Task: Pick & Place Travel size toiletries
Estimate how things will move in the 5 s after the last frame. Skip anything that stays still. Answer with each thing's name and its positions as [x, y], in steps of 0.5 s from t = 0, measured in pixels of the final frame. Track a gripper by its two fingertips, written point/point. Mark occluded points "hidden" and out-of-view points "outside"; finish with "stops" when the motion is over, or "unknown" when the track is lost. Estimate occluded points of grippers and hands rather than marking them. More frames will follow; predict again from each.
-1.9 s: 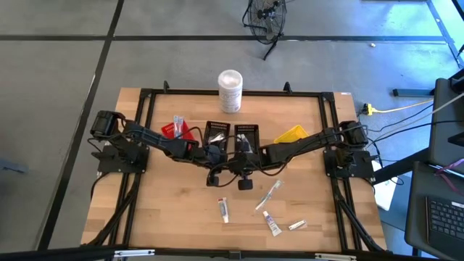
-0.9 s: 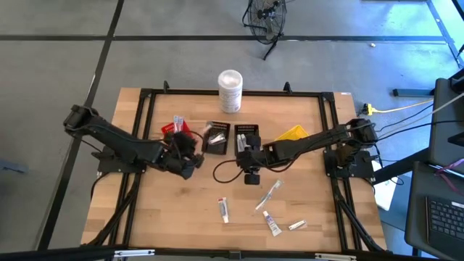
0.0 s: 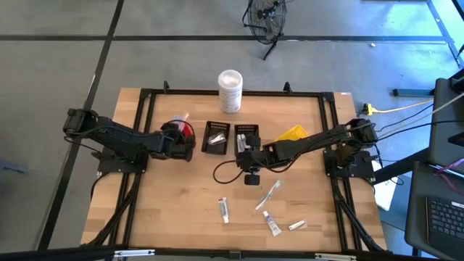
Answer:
robot's left gripper: [181, 131]/[183, 131] [183, 130]/[187, 130] [185, 136]/[188, 136] [186, 136]/[189, 137] [198, 150]/[200, 152] [202, 160]/[203, 163] [203, 157]/[204, 161] [203, 153]/[205, 158] [203, 153]/[206, 158] [220, 164]/[221, 171] [235, 166]/[236, 175]
robot's right gripper: [241, 164]/[241, 158] [241, 165]/[241, 158] [241, 165]/[241, 159] [248, 172]/[248, 168] [260, 172]/[260, 167] [263, 173]/[263, 169] [262, 172]/[262, 162] [265, 171]/[264, 162] [264, 171]/[264, 170] [242, 173]/[242, 172] [239, 173]/[239, 171]

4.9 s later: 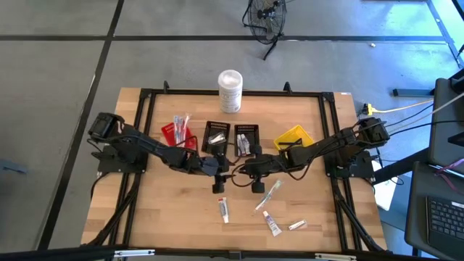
robot's left gripper: [235, 166]/[235, 175] [236, 166]/[236, 173] [236, 167]/[236, 170] [225, 156]/[225, 159] [216, 136]/[217, 138] [214, 135]/[217, 140] [225, 148]/[227, 154] [220, 180]/[220, 186] [226, 203]/[222, 210] [229, 208]/[222, 216] [229, 205]/[222, 214]
robot's right gripper: [240, 173]/[240, 171] [239, 172]/[239, 171] [239, 172]/[238, 168] [246, 177]/[247, 168] [246, 178]/[247, 167] [246, 177]/[247, 169] [247, 183]/[247, 174] [252, 198]/[251, 189] stops

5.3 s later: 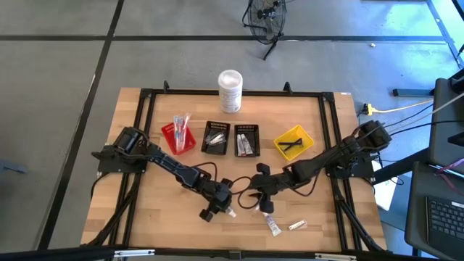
small toothpaste tube: [226, 208] [233, 201] [239, 194] [242, 191] [242, 191] [243, 178] [247, 151] [249, 139] stops
robot's left gripper: [228, 205]/[224, 211] [235, 196]/[233, 200] [239, 188]/[238, 192] [238, 188]/[238, 192] [239, 187]/[239, 193] [230, 171]/[231, 178] [211, 145]/[214, 152] [210, 141]/[214, 147] stops
robot's right gripper: [249, 196]/[249, 190] [246, 201]/[245, 191] [245, 197]/[245, 188] [245, 193]/[245, 190] [245, 193]/[245, 190] [247, 187]/[247, 184] [254, 148]/[255, 145] [253, 145]/[256, 140] [252, 156]/[255, 148] [260, 184]/[259, 177] [266, 196]/[264, 188]

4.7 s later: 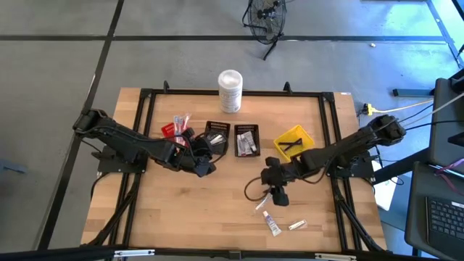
wrapped green toothbrush: [269, 195] [269, 195] [268, 198] [259, 193] [260, 170] [259, 166] [247, 164] [235, 162] stops
robot's left gripper: [210, 141]/[214, 147] [213, 141]/[216, 147] [213, 141]/[217, 148] [213, 143]/[217, 149] [211, 140]/[215, 146] [230, 167]/[230, 175] [234, 160]/[233, 168] [234, 160]/[233, 168] [233, 162]/[233, 166] [233, 160]/[233, 165] [233, 159]/[233, 162]
robot's right gripper: [263, 192]/[262, 184] [267, 199]/[265, 190] [267, 197]/[264, 190] [260, 197]/[260, 195] [258, 166]/[258, 165] [254, 166]/[254, 165] [241, 166]/[241, 165] [229, 166]/[229, 165] [226, 166]/[226, 165] [227, 163]/[228, 161] [230, 162]/[231, 160]

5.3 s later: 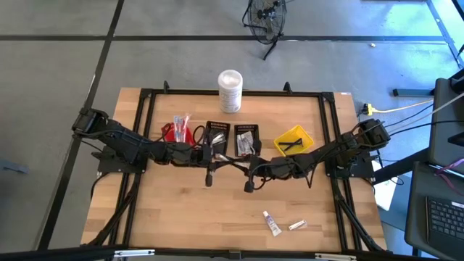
wrapped green toothbrush: [232, 161] [218, 151] [188, 138] [179, 134] [176, 132] [173, 132] [171, 133] stops
robot's left gripper: [233, 160]/[233, 161] [226, 156]/[226, 157] [191, 130]/[191, 130] [175, 124]/[176, 125] [175, 129]/[177, 130] [174, 130]/[175, 130] [173, 128]/[174, 129] [172, 131]/[175, 133] [164, 125]/[169, 127] [189, 136]/[193, 141] [208, 157]/[210, 163]
robot's right gripper: [230, 163]/[231, 161] [237, 164]/[239, 155] [244, 163]/[246, 153] [244, 163]/[246, 154] [244, 163]/[246, 154] [244, 166]/[245, 158] [244, 167]/[245, 158] [245, 169]/[246, 162] [244, 164]/[245, 158] [245, 169]/[246, 160] [252, 184]/[251, 173]

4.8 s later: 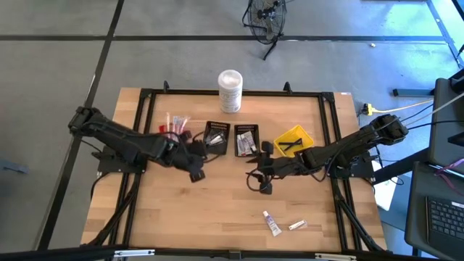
silver nail clipper: [297, 225] [297, 225] [297, 225] hidden hidden hidden hidden [252, 160] [246, 158] [238, 154] [231, 151]
robot's left gripper: [203, 151]/[205, 157] [219, 166]/[219, 173] [230, 177]/[229, 184] [231, 171]/[231, 178] [231, 172]/[231, 178] [233, 164]/[233, 170] [231, 167]/[231, 173] [220, 150]/[221, 157] [226, 159]/[226, 165] [229, 153]/[228, 160] [231, 149]/[231, 159]
robot's right gripper: [246, 173]/[247, 162] [274, 207]/[272, 198] [291, 225]/[288, 215] [295, 229]/[292, 220] [290, 224]/[289, 221] [268, 196]/[269, 194] [252, 178]/[253, 175] [250, 163]/[251, 161] [244, 160]/[245, 157] [239, 156]/[239, 153] [228, 153]/[228, 149]

